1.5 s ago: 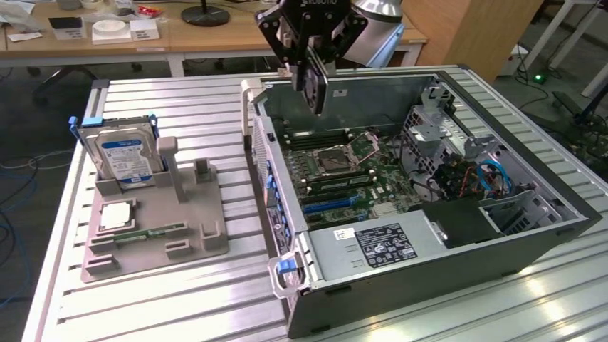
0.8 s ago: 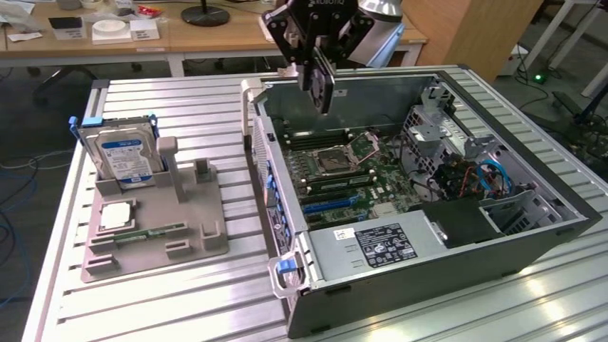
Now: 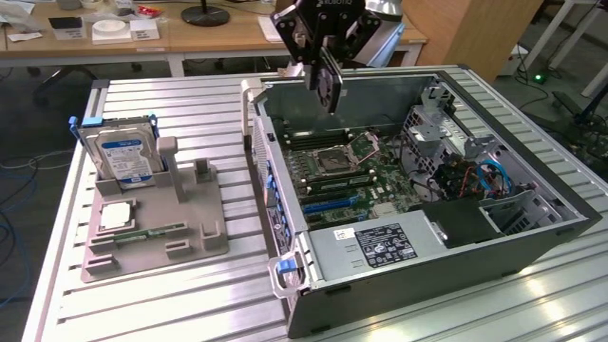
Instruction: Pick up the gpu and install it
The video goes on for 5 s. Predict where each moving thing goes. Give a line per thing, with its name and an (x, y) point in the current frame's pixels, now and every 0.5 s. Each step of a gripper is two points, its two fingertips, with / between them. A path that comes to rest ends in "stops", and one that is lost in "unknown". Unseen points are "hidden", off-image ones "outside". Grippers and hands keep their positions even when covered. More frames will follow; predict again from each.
graphics card: (324, 72) (329, 72) (333, 71) (338, 71) (342, 71) (347, 70) (351, 70) (356, 70) (360, 69) (365, 69) (368, 69)
gripper: (324, 85)/(311, 86) (328, 85)/(315, 86) (332, 84)/(320, 85) (337, 84)/(324, 85) (341, 84)/(329, 85) (345, 84)/(333, 85) (349, 83)/(337, 84) (353, 83)/(341, 84) (356, 83)/(345, 84) (360, 83)/(348, 84) (364, 82)/(352, 83)

